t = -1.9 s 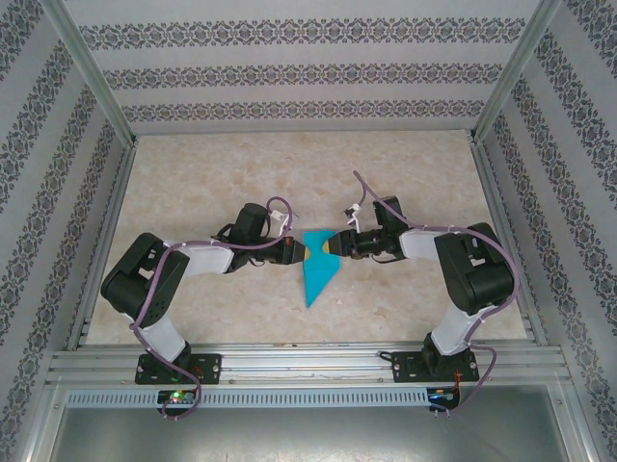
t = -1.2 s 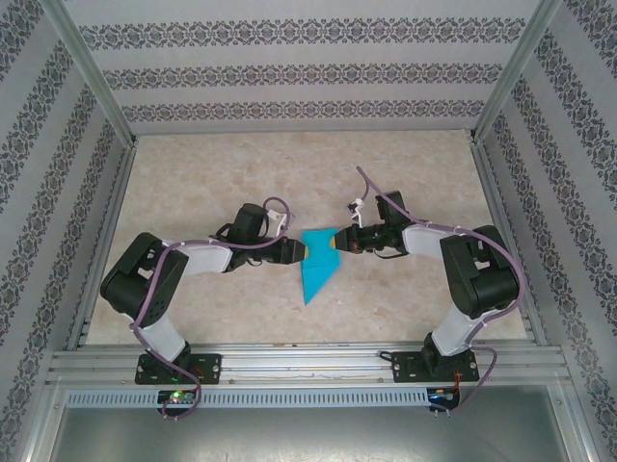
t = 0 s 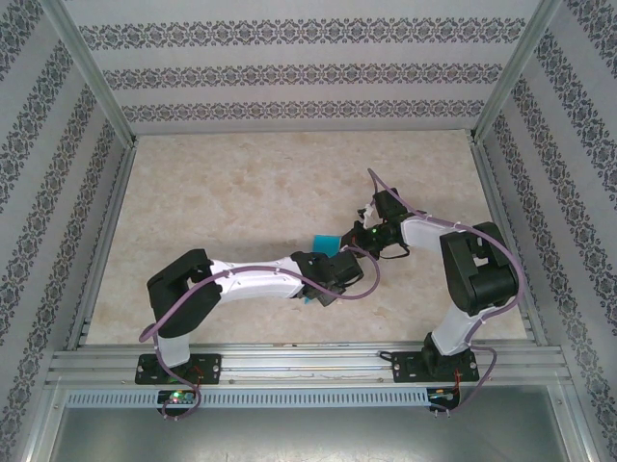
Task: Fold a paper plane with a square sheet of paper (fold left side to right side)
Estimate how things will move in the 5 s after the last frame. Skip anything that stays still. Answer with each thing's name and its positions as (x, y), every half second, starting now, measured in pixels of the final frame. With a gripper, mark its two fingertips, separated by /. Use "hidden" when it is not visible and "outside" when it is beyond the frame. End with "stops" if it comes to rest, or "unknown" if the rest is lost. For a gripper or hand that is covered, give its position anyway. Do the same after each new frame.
turquoise paper sheet: (324, 263) (323, 263) (323, 264) (324, 262) (325, 261) (324, 257) (323, 251) (323, 248) stops
robot's left gripper: (320, 273)/(332, 289) (317, 275)/(327, 290) (319, 277)/(325, 286) (322, 282)/(324, 286) (319, 283)/(319, 283) (323, 274)/(323, 274) (323, 268)/(323, 268) (323, 263)/(323, 263) stops
robot's right gripper: (340, 250)/(340, 250) (340, 251)/(340, 251) (340, 252)/(340, 252) (342, 253)/(342, 253) (356, 235)/(365, 242) (371, 242)/(384, 250) (355, 245)/(368, 251) (342, 248)/(353, 252) (336, 248)/(346, 253) (332, 242)/(341, 247) (326, 240)/(335, 244)

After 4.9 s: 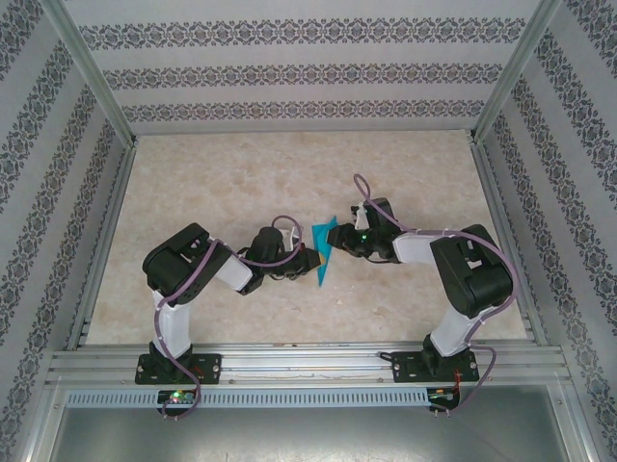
robot's left gripper: (324, 261)/(324, 261) (324, 261)/(324, 261) (323, 260)/(323, 260) (322, 261)/(323, 260) (310, 259)/(316, 254) (315, 254)/(320, 249) stops

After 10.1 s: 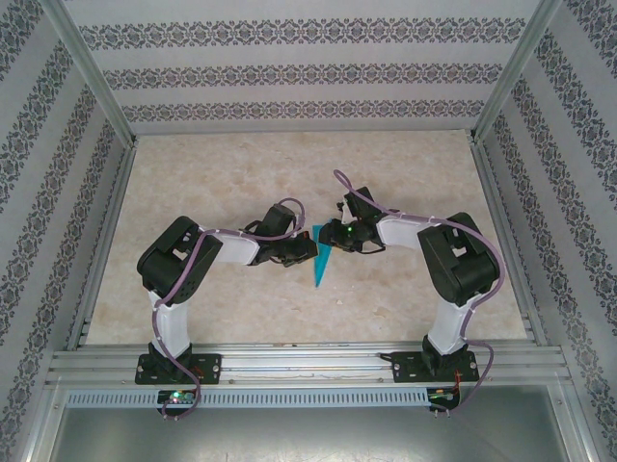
robot's left gripper: (317, 254)/(317, 254) (317, 254)/(317, 254) (318, 255)/(318, 255) (318, 255)/(318, 255) (318, 255)/(318, 255) (318, 255)/(318, 255) (307, 252)/(310, 251) (321, 260)/(321, 259) (321, 263)/(321, 263) (322, 265)/(322, 265) (328, 264)/(328, 264)

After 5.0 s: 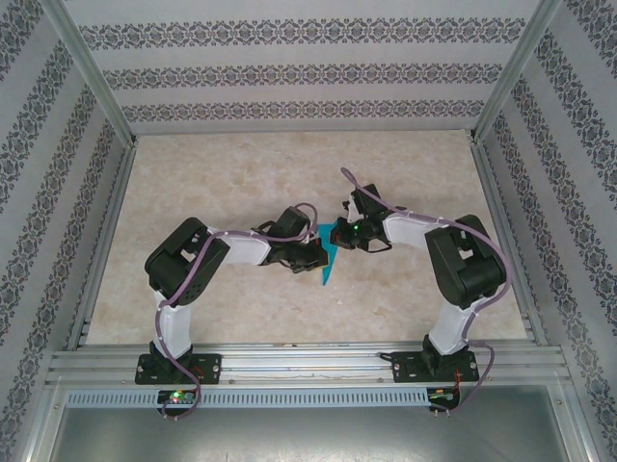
robot's right gripper: (332, 242)/(332, 242) (335, 241)/(335, 241) (331, 242)/(331, 242) (334, 244)/(334, 244) (340, 243)/(340, 243) (348, 236)/(348, 236) (356, 227)/(356, 227) (365, 212)/(367, 212) (336, 240)/(336, 240) (336, 244)/(336, 244) (333, 245)/(333, 245)

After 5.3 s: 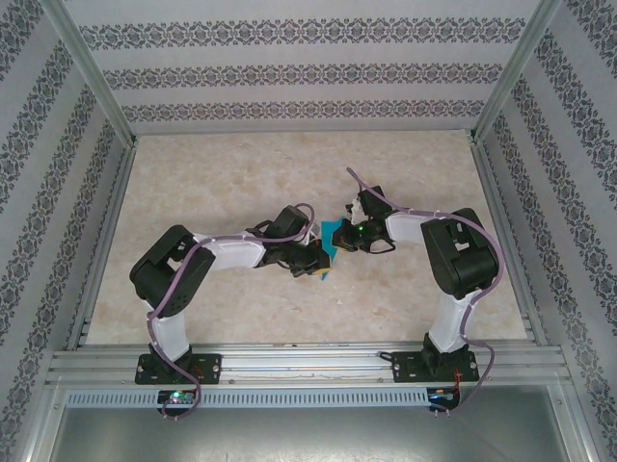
robot's left gripper: (330, 268)/(330, 268) (330, 272)/(330, 272) (331, 271)/(331, 271) (331, 272)/(331, 272) (331, 273)/(331, 273) (328, 278)/(328, 278) (327, 282)/(327, 282) (324, 292)/(324, 292) (329, 266)/(329, 266) (327, 270)/(327, 270) (325, 271)/(325, 271)

